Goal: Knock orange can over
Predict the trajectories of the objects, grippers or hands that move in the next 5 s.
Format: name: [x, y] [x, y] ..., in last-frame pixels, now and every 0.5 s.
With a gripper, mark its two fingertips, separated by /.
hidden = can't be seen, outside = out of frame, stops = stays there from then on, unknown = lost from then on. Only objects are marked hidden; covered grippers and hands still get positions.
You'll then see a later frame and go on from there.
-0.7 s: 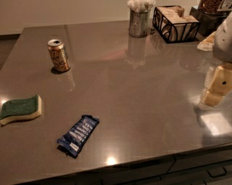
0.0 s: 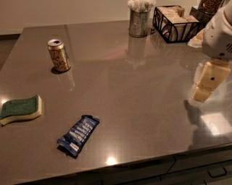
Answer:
orange soda can: [59, 56] [59, 56] [59, 56] [59, 56] [59, 56] [59, 56] [59, 56] [59, 56] [59, 56] [59, 56] [66, 53]
robot gripper: [196, 103]/[190, 44] [162, 89]/[161, 39] [132, 79]/[137, 36] [106, 72]/[116, 34] [86, 66]/[99, 31] [72, 64]/[87, 31] [62, 63]/[77, 33] [54, 63]/[69, 35] [46, 62]/[61, 37] [47, 57]/[54, 45] [55, 54]/[61, 42]

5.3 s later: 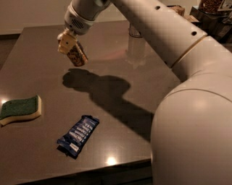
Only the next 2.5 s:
orange soda can: [73, 50] [84, 54] [92, 59] [96, 65] [95, 73] [93, 79]
robot gripper: [62, 52]/[68, 40] [75, 59]/[79, 46] [85, 66]/[88, 53] [92, 75]/[93, 60] [98, 84]/[97, 62] [102, 90]/[99, 61]

